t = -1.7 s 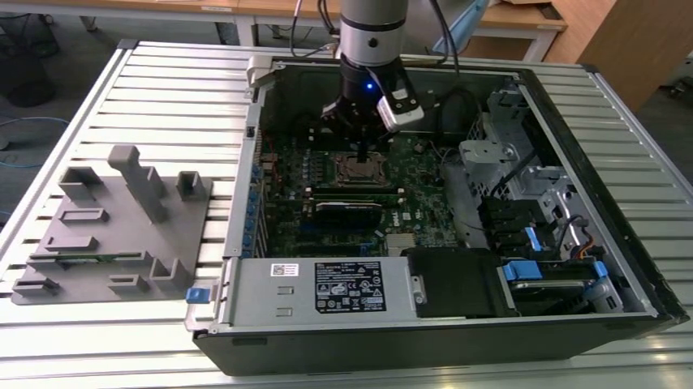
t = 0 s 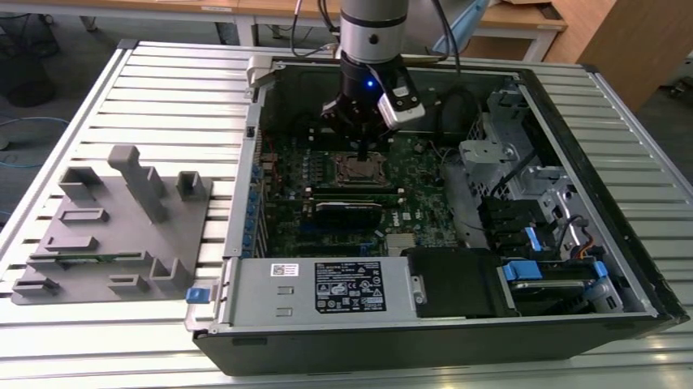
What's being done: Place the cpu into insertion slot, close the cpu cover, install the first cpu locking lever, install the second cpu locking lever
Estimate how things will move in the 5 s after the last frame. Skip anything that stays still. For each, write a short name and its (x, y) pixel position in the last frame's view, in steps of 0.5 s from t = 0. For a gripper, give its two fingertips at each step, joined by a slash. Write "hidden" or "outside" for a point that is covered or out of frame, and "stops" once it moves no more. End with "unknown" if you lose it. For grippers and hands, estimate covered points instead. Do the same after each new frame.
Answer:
gripper: (363, 166)/(363, 166) (364, 168)/(363, 168) (364, 170)/(363, 170) (364, 173)/(364, 173) (364, 175)/(364, 175) (365, 177)/(364, 177) (364, 178)/(364, 178) (361, 180)/(361, 180) stops

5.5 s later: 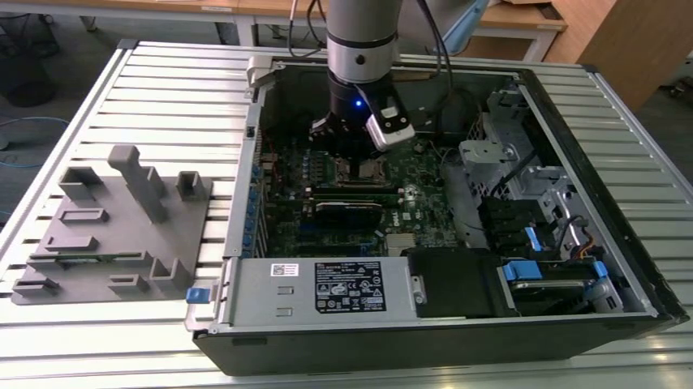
gripper: (356, 182)/(356, 182) (356, 184)/(356, 184) (354, 186)/(354, 186) (351, 191)/(351, 191) (351, 191)/(351, 191) (349, 190)/(349, 190) (346, 191)/(345, 191) stops

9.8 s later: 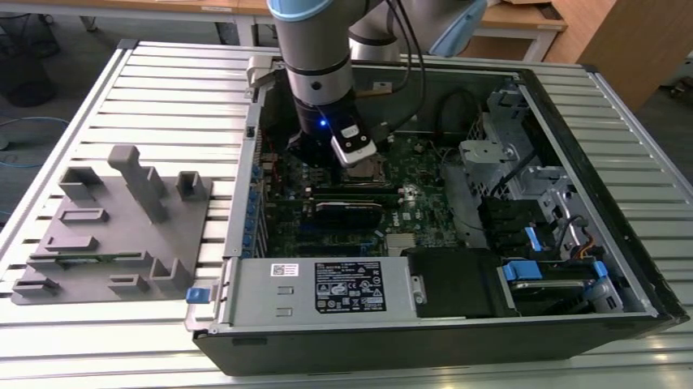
gripper: (339, 188)/(339, 189) (339, 187)/(339, 187) (340, 183)/(339, 183) (340, 180)/(340, 180) (341, 177)/(341, 177) (342, 174)/(341, 174) (342, 172)/(341, 172) (342, 169)/(342, 169) (343, 168)/(343, 168) (350, 168)/(350, 168) (353, 169)/(353, 169)

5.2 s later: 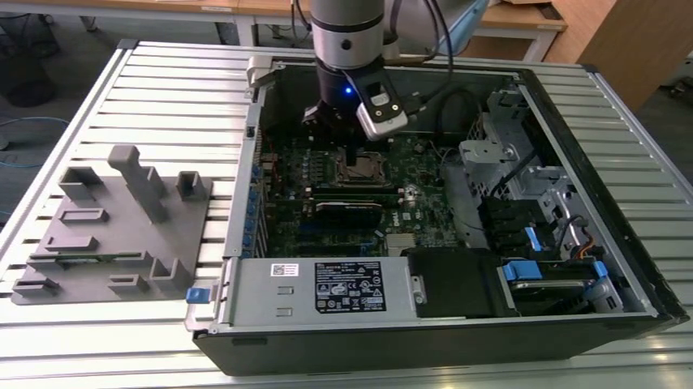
gripper: (354, 170)/(353, 170) (354, 172)/(353, 172) (351, 172)/(351, 172) (351, 172)/(351, 172) (354, 173)/(354, 173) (354, 176)/(353, 176) (354, 177)/(353, 177) (353, 180)/(353, 180) (352, 184)/(352, 184) (350, 187)/(350, 187) (348, 191)/(348, 191)

